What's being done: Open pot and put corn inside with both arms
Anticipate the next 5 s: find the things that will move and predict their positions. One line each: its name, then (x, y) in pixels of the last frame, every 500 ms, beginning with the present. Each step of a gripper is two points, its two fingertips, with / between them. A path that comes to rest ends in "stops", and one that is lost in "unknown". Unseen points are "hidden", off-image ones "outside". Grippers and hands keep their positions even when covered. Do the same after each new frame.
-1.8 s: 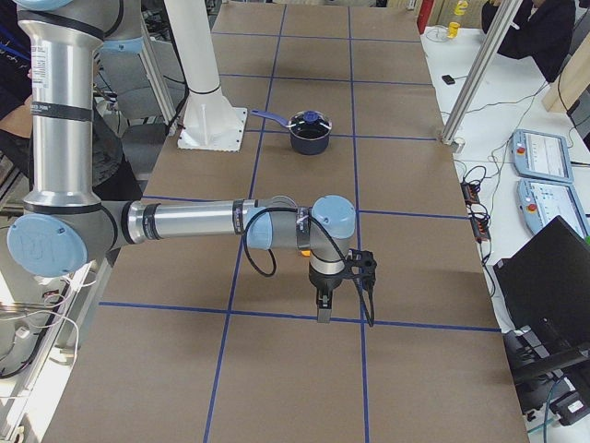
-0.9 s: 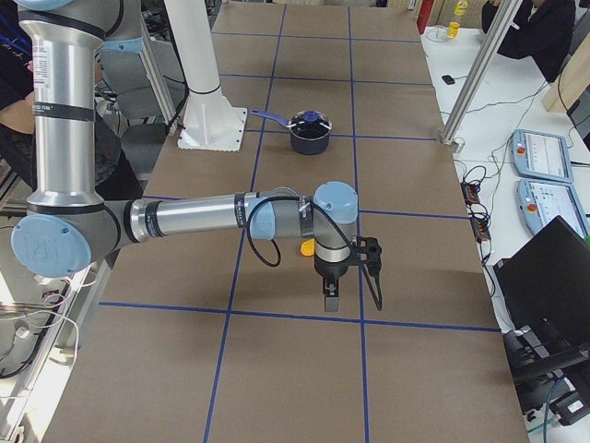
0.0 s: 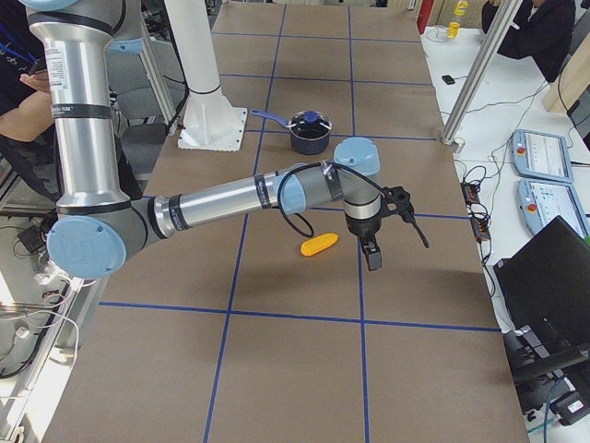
glass lid with blue knob: (310, 123) (310, 123) (310, 123) (310, 123) (310, 123) (310, 123) (310, 122) (309, 119) (308, 116) (306, 99) (303, 74)
robot's left gripper: outside/(340, 3) (348, 20)/(340, 26) (343, 54)/(337, 62) (322, 78)/(318, 88) (315, 95)/(312, 107) (313, 104)/(311, 117) (312, 108)/(309, 122) (312, 112)/(310, 125) (311, 111)/(309, 120) (310, 86)/(306, 94) (308, 51)/(301, 58)

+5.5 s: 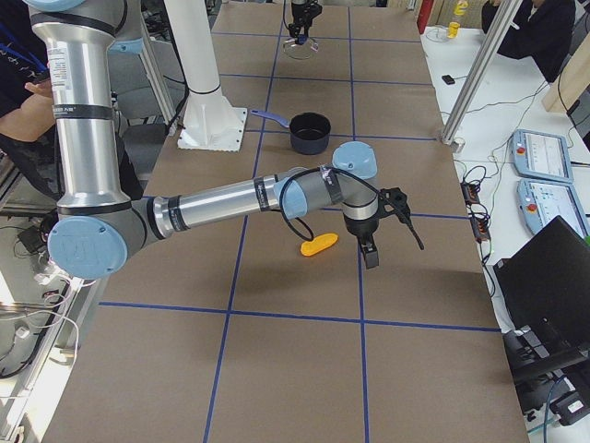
yellow corn cob: (319, 244) (319, 244) (319, 244) (319, 244) (319, 244) (319, 244) (319, 244) (319, 244) (325, 230) (332, 212) (345, 156)
robot's left gripper: (304, 40)/(296, 45) (303, 47)/(295, 51) (305, 45)/(294, 51) (316, 27)/(307, 34) outside/(319, 1) outside stops
robot's right gripper: (361, 239)/(370, 266) (361, 237)/(371, 265) (361, 237)/(371, 265) (361, 236)/(371, 263) (360, 233)/(370, 261) (354, 217)/(360, 243) (337, 219)/(344, 241) (327, 225)/(335, 245) (323, 236)/(328, 246) (338, 210)/(342, 218) (353, 149)/(352, 158)

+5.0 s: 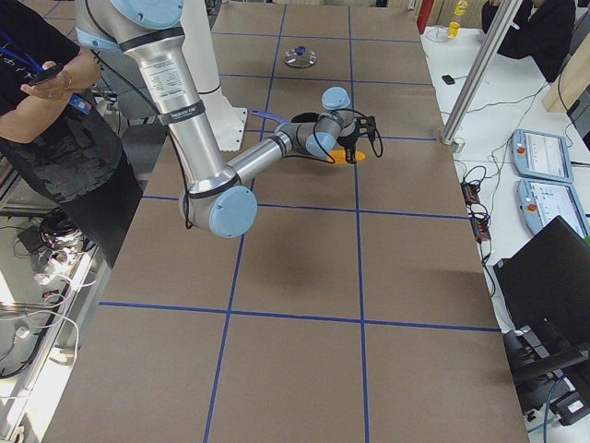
yellow corn cob: (346, 156) (332, 141) (318, 128) (313, 133) (310, 134) stops
robot's right gripper: (353, 151)/(353, 159) (342, 116)/(339, 124) (333, 115)/(328, 130) (348, 116)/(343, 134) (378, 151)/(382, 169) (376, 219)/(387, 244) (339, 276)/(347, 308) (336, 284)/(342, 317) stops

